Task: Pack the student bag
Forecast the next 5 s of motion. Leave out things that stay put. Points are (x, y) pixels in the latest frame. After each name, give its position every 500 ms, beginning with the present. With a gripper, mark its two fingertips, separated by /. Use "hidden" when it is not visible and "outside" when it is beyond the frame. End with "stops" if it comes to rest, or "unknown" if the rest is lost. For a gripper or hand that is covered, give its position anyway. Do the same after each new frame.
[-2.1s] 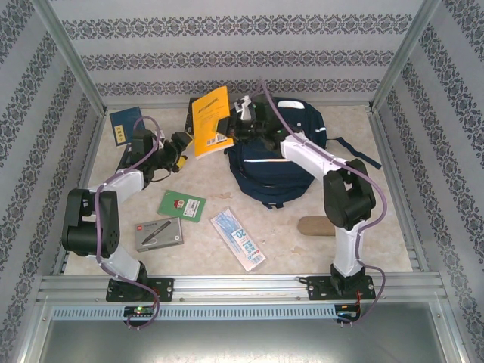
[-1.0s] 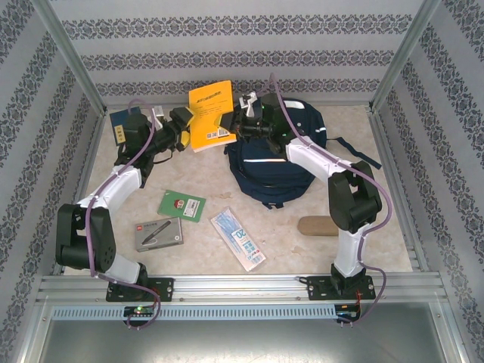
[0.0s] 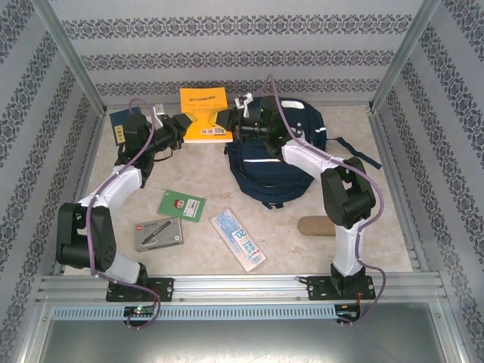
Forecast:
orange book: (206, 115) (206, 122) (206, 128) (205, 133) (205, 137) (204, 149) (219, 160) hidden hidden hidden hidden
navy backpack: (275, 150) (275, 150) (276, 150) (276, 149) (277, 146) (273, 147) (269, 149) (265, 150) (264, 150) (268, 149) (268, 149)
robot's left gripper: (195, 122)/(195, 119) (195, 132)/(196, 129) (196, 134)/(196, 131) (195, 140)/(196, 137) (194, 141)/(195, 138) (191, 156)/(192, 153) (212, 164)/(214, 161) (232, 152)/(234, 149) (253, 142)/(255, 139) (260, 143)/(267, 133) (256, 151)/(265, 142)
robot's right gripper: (211, 121)/(215, 128) (254, 140)/(264, 144) (272, 169)/(282, 161) (271, 181)/(280, 168) (271, 168)/(271, 168) (263, 144)/(263, 144) (260, 129)/(260, 129) (250, 132)/(250, 132) (249, 131)/(249, 131) (256, 130)/(256, 130) (255, 129)/(255, 129)

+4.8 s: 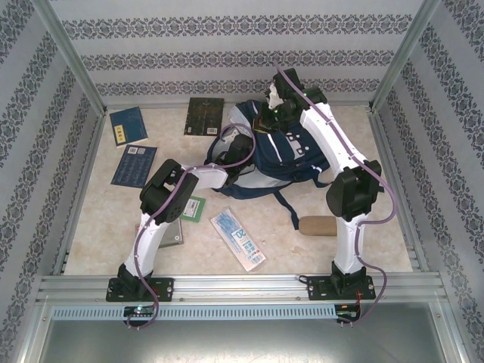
navy book with white text: (135, 166) (135, 166) (135, 166) (135, 166) (135, 166) (135, 166) (135, 166) (137, 167) (158, 171) (172, 174) (172, 173)
robot's left gripper: (258, 147)/(266, 137) (259, 151)/(265, 145) (261, 154)/(273, 141) (239, 166)/(258, 154) (202, 159)/(227, 146) (167, 160)/(192, 147) (137, 169)/(157, 153) (141, 172)/(157, 156) (166, 176)/(178, 158) (170, 173)/(184, 155) (151, 177)/(167, 162)
robot's right gripper: (256, 129)/(256, 129) (254, 128)/(254, 128) (255, 127)/(255, 127) (255, 130)/(255, 130) (249, 132)/(272, 137) (251, 123)/(275, 129) (231, 122)/(253, 129) (199, 132)/(221, 136) (194, 137)/(216, 140) (196, 145)/(207, 147) (187, 174)/(192, 175)

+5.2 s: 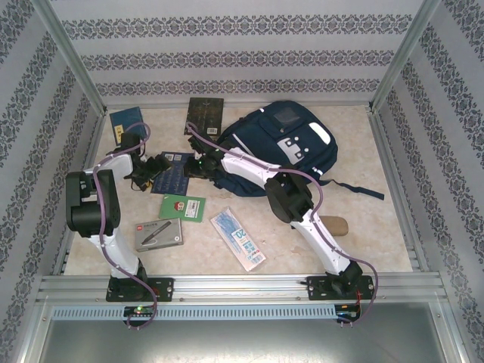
navy book with white text: (172, 173) (179, 174) (182, 175) (184, 173) (190, 168) (186, 168) (182, 164) (182, 157) (182, 150) (187, 146) (211, 143)
robot's left gripper: (153, 183)/(168, 169) (162, 187)/(175, 172) (163, 190)/(177, 177) (168, 188)/(178, 175) (178, 175)/(184, 163) (180, 178)/(185, 171) (181, 174)/(182, 172) (179, 164)/(181, 162) (180, 159)/(181, 157) (184, 157)/(185, 156) (211, 152)/(212, 150)
robot's right gripper: (188, 175)/(194, 175) (192, 171)/(199, 172) (196, 172)/(201, 173) (196, 173)/(201, 174) (201, 168)/(206, 169) (197, 171)/(202, 172) (195, 167)/(204, 167) (231, 145)/(243, 143) (244, 160)/(253, 156) (248, 157)/(248, 157) (260, 121)/(260, 121)

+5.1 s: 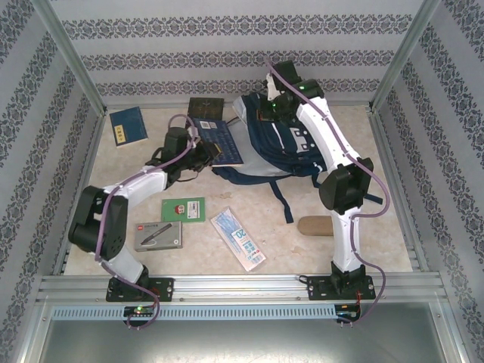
navy backpack: (271, 141) (270, 140) (269, 141) (270, 143) (269, 147) (270, 151) stops
navy book with white text: (217, 142) (239, 138) hidden hidden hidden hidden hidden hidden hidden hidden hidden
black book: (204, 116) (204, 116) (204, 116) (204, 116) (204, 116) (204, 116) (204, 116) (199, 122) (191, 136) (184, 156) (178, 172)
robot's left gripper: (217, 152)/(219, 151) (254, 144)/(255, 142) (274, 144)/(275, 143) (258, 156)/(275, 147) (230, 157)/(252, 149) (206, 133)/(226, 125) (210, 124)/(225, 114) (198, 126)/(211, 115) (177, 152)/(191, 140) (173, 184)/(187, 169) (153, 169)/(169, 155)
robot's right gripper: (261, 118)/(261, 118) (257, 116)/(257, 116) (257, 115)/(257, 115) (260, 115)/(260, 115) (259, 123)/(259, 123) (251, 134)/(255, 135) (239, 148)/(254, 148) (223, 154)/(248, 153) (209, 150)/(233, 148) (194, 154)/(218, 154) (191, 162)/(200, 164)

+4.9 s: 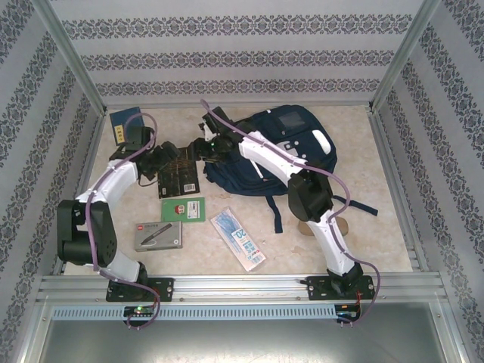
black book: (178, 172) (178, 172) (178, 172) (180, 171) (181, 170) (179, 171) (178, 172) (173, 166) (176, 156) (189, 136) (193, 117)
robot's left gripper: (158, 169)/(174, 155) (147, 179)/(163, 167) (154, 188)/(168, 178) (162, 189)/(173, 180) (174, 177)/(182, 168) (159, 186)/(171, 178) (161, 191)/(168, 187) (162, 190)/(167, 187) (163, 189)/(170, 184) (168, 170)/(180, 152) (180, 141)/(180, 121)
robot's right gripper: (191, 158)/(203, 160) (192, 174)/(199, 175) (193, 175)/(200, 176) (193, 175)/(200, 175) (193, 173)/(200, 174) (191, 174)/(200, 175) (190, 174)/(200, 175) (183, 165)/(190, 168) (179, 167)/(181, 168) (191, 144)/(193, 146) (194, 117)/(196, 119)

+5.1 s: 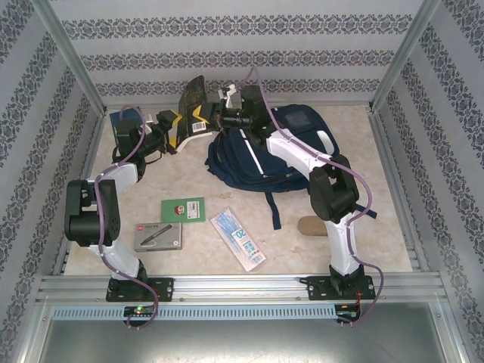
black book: (193, 113) (191, 116) (189, 128) (187, 139) (187, 149) (196, 154) (232, 153) hidden hidden hidden hidden
robot's left gripper: (183, 136)/(181, 117) (181, 119)/(180, 116) (178, 134)/(179, 131) (177, 142)/(179, 139) (176, 144)/(178, 141) (183, 150)/(184, 147) (223, 151)/(225, 149) (251, 140)/(253, 137) (262, 140)/(268, 135) (243, 154)/(261, 142) (210, 156)/(231, 146)
robot's right gripper: (194, 115)/(195, 117) (199, 123)/(201, 125) (222, 142)/(231, 145) (233, 157)/(243, 154) (241, 160)/(242, 159) (248, 140)/(248, 140) (255, 124)/(255, 124) (251, 124)/(251, 124) (258, 119)/(258, 119) (256, 123)/(257, 123) (249, 128)/(264, 131)

